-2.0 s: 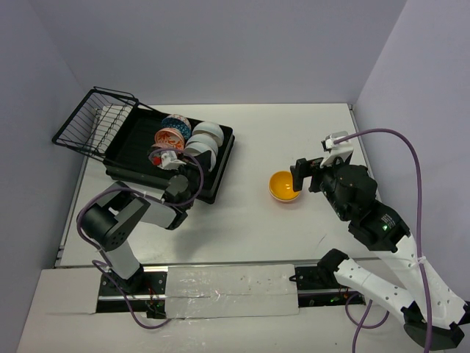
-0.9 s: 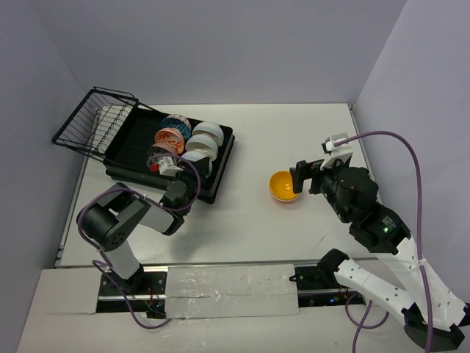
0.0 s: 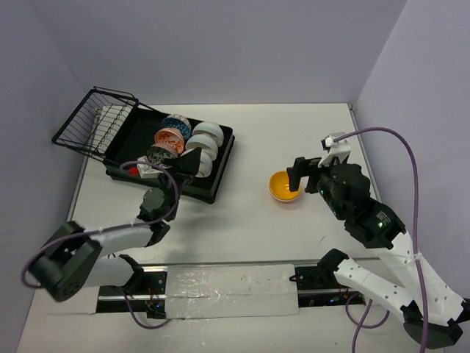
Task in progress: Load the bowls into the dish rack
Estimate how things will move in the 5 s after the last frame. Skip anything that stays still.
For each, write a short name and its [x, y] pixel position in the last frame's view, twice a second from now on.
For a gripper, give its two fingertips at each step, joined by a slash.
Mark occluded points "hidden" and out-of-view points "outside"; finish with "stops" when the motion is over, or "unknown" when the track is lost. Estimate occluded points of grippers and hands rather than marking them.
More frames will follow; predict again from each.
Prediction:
robot's left gripper: [192, 156]/[199, 148] [197, 147]/[216, 138] [223, 161]/[248, 160] [227, 170]/[252, 172] [226, 170]/[251, 173] stops
robot's right gripper: [288, 168]/[316, 164] [298, 171]/[321, 178] [296, 188]/[313, 196] [295, 187]/[307, 193] [298, 190]/[303, 192] [300, 189]/[304, 192] [303, 188]/[304, 189] stops

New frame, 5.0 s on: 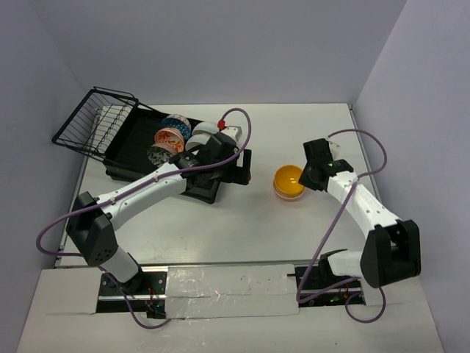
yellow bowl: [289, 181] [282, 165] [273, 165] [271, 164] [269, 163] [246, 150] [161, 104] [107, 96] [96, 102] [106, 105] [111, 108]
robot's left gripper: [225, 173]/[249, 177] [235, 165]/[258, 167] [239, 166]/[258, 165] [248, 165]/[259, 165] [252, 163]/[253, 163] [241, 154]/[242, 154] [141, 102]/[142, 102] [90, 91]/[91, 91] [88, 95]/[88, 95] [99, 98]/[100, 98] [108, 104]/[109, 105]
robot's right gripper: [306, 184]/[306, 184] [296, 168]/[296, 168] [289, 169]/[289, 169] [287, 166]/[287, 166] [287, 166]/[287, 166] [268, 161]/[289, 166] [270, 155]/[295, 159] [272, 156]/[297, 160] [274, 156]/[299, 159] [277, 155]/[301, 159] [280, 157]/[305, 161]

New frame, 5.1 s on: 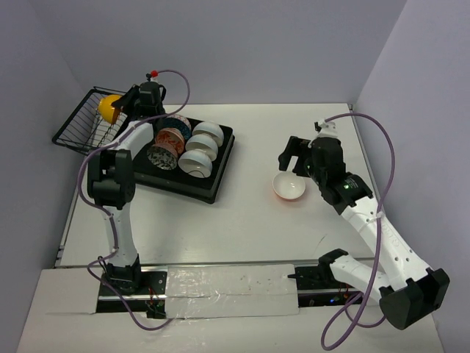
orange bowl with white interior: [289, 185] [289, 185] [289, 185] [289, 185] [289, 185] [289, 185] [288, 179] [270, 171] [268, 171] [267, 170] [259, 164]
robot's left gripper: [113, 104]/[115, 105] [119, 109]/[128, 114] [132, 109]/[150, 117] [134, 100]/[162, 97] [155, 141]/[180, 136] [162, 151]/[185, 145] [200, 160]/[223, 155] [235, 163]/[258, 163] [242, 167]/[259, 168] [249, 169]/[255, 169] [249, 166]/[250, 167]
robot's right gripper: [281, 157]/[305, 161] [282, 158]/[307, 163] [283, 158]/[308, 162] [297, 166]/[319, 177] [298, 188]/[312, 196] [301, 191]/[305, 193] [300, 183]/[301, 183] [286, 173]/[287, 174] [283, 175]/[284, 176] [282, 175]/[283, 175] [279, 173]/[284, 175]

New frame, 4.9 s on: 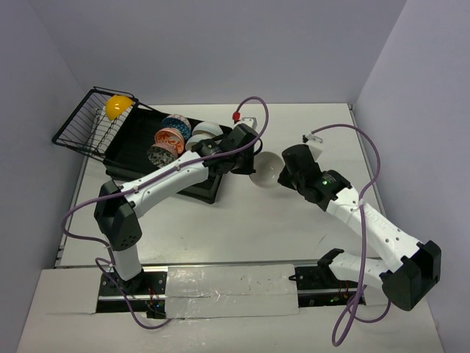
orange bowl with white interior: [267, 170] [238, 150] [116, 120] [80, 118] [87, 129] [92, 132] [98, 133] [103, 135] stops
robot's left gripper: [251, 168]/[252, 168] [219, 144]/[220, 145] [95, 122]/[96, 122] [65, 112]/[67, 112] [79, 124]/[80, 125] [86, 129]/[87, 129] [93, 133]/[96, 135] [101, 136]/[119, 142] [100, 128]/[131, 125] [60, 160]/[94, 146] [65, 194]/[98, 181]
robot's right gripper: [282, 175]/[283, 175] [268, 166]/[289, 173] [263, 163]/[286, 166] [256, 168]/[279, 168] [257, 168]/[280, 166] [259, 168]/[282, 166] [261, 167]/[284, 165] [263, 167]/[285, 165] [281, 166]/[306, 166] [330, 158]/[360, 161] [341, 159]/[372, 161]

